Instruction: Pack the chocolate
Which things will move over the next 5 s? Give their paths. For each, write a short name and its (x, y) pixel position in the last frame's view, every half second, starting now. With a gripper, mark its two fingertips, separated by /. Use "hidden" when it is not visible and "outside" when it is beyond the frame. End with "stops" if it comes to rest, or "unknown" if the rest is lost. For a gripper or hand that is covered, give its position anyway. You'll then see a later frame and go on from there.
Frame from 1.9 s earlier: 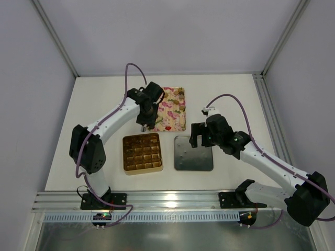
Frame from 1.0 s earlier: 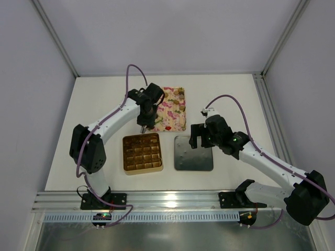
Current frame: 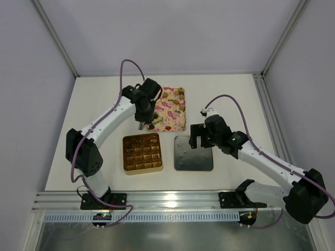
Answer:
metal tongs: (147, 120) (134, 129) (126, 144) (123, 152) (124, 154) (130, 145) (143, 121) (152, 99) (152, 97) (153, 98) (153, 101)
brown chocolate: hidden (142, 121) (136, 134) (133, 142) (135, 147) stops
robot's left gripper: (144, 122)/(148, 123) (132, 130)/(136, 130) (124, 145)/(129, 146) (123, 153)/(127, 153) (122, 155)/(129, 156) (123, 149)/(131, 150) (138, 123)/(146, 124) (150, 101)/(157, 101) (150, 100)/(157, 101) (151, 101)/(158, 102) (151, 103)/(158, 104)
robot's right gripper: (190, 142)/(207, 139) (188, 139)/(206, 137) (189, 138)/(206, 136) (189, 137)/(207, 136) (190, 138)/(208, 136) (190, 138)/(208, 136) (193, 136)/(211, 134) stops

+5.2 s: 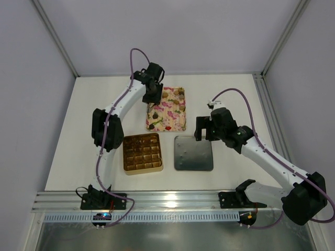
metal tongs: (153, 101) (154, 105) (154, 106) (153, 104) (153, 103) (154, 103) (154, 102) (154, 101) (150, 102) (142, 113) (134, 127)
white chocolate: hidden hidden hidden hidden hidden hidden hidden hidden hidden (150, 107) (144, 117)
robot's left gripper: (151, 104)/(157, 105) (152, 107)/(159, 108) (152, 109)/(159, 110) (150, 108)/(157, 109) (151, 107)/(158, 108) (153, 107)/(159, 108) (153, 106)/(158, 107) (153, 106)/(158, 106) (151, 105)/(156, 105) (141, 115)/(146, 115) (132, 128)/(137, 129)

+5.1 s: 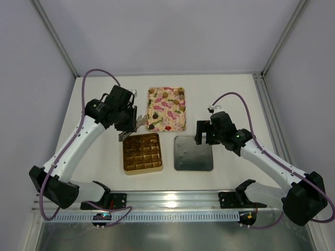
metal tongs: (133, 128) (131, 144) (132, 149) (133, 153) (136, 144) (143, 126) (148, 115) (150, 113) (149, 114) (149, 116) (148, 117)
white chocolate: (143, 119) (143, 134) (145, 141) (147, 147) stops
robot's left gripper: (131, 130)/(136, 130) (129, 145)/(134, 146) (130, 151)/(135, 152) (129, 154)/(136, 155) (130, 148)/(138, 149) (139, 125)/(148, 126) (145, 118)/(152, 119) (146, 118)/(153, 119) (146, 118)/(153, 120) stops

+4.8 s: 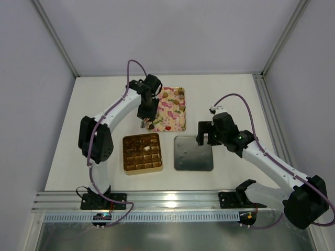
metal tongs: (148, 117) (148, 117) (147, 116) (148, 112) (145, 115) (142, 126) (141, 140) (143, 147) (142, 148) (143, 149) (144, 142)
dark round chocolate: hidden hidden hidden hidden (152, 111) (152, 121) (155, 134) (156, 141) (156, 143) (155, 147) (155, 148)
robot's left gripper: (146, 120)/(152, 121) (146, 121)/(152, 122) (146, 120)/(151, 121) (147, 116)/(151, 117) (144, 115)/(149, 115) (139, 126)/(143, 127) (139, 140)/(143, 140) (141, 148)/(146, 149) (140, 150)/(146, 151) (139, 149)/(146, 150) (140, 146)/(147, 147)

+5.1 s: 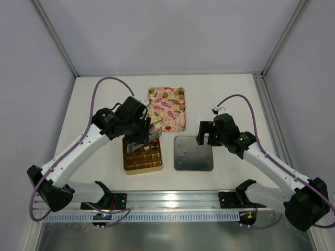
metal tongs: (144, 140) (125, 109) (107, 106) (106, 112) (104, 110) stops
square tin lid with bear print and silver underside: (194, 153) (194, 153) (194, 153) (194, 153) (194, 153) (194, 153) (194, 153) (193, 153) (192, 151) (195, 146) (196, 142)
robot's left gripper: (141, 141)/(148, 142) (120, 110)/(127, 108) (104, 110)/(111, 107) (101, 117)/(112, 112) (97, 116)/(112, 109) (100, 96)/(117, 88) (137, 129)/(154, 128) (151, 142)/(168, 144) (163, 143)/(179, 144) (169, 138)/(185, 139) (173, 136)/(187, 135)
robot's right gripper: (197, 139)/(215, 139) (194, 140)/(211, 139) (192, 139)/(208, 137) (192, 141)/(208, 139) (193, 141)/(210, 140) (200, 140)/(217, 141) (203, 146)/(217, 149) (204, 148)/(211, 150) (207, 149)/(208, 149) (216, 143)/(217, 144) (217, 141)/(218, 141)

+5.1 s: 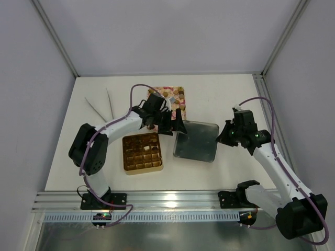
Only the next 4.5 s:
square tin lid with bear print and silver underside: (196, 141) (191, 138) (187, 135) (177, 126) (176, 128) (177, 128) (180, 128) (182, 127) (172, 121) (146, 137)
robot's left gripper: (174, 135)/(187, 133) (181, 135)/(186, 133) (181, 131)/(182, 131) (168, 124)/(169, 123) (169, 125)/(169, 124) (169, 125)/(169, 124) (163, 128)/(172, 118) (143, 107)/(155, 96) (108, 90)/(125, 80) (110, 126)/(127, 118)
robot's right gripper: (217, 140)/(217, 140) (211, 138)/(212, 138) (202, 137)/(214, 138) (177, 154)/(191, 143) (169, 145)/(177, 135) (171, 138)/(175, 133) (172, 134)/(173, 133) (177, 134)/(178, 133) (172, 117)/(174, 116) (150, 130)/(150, 131)

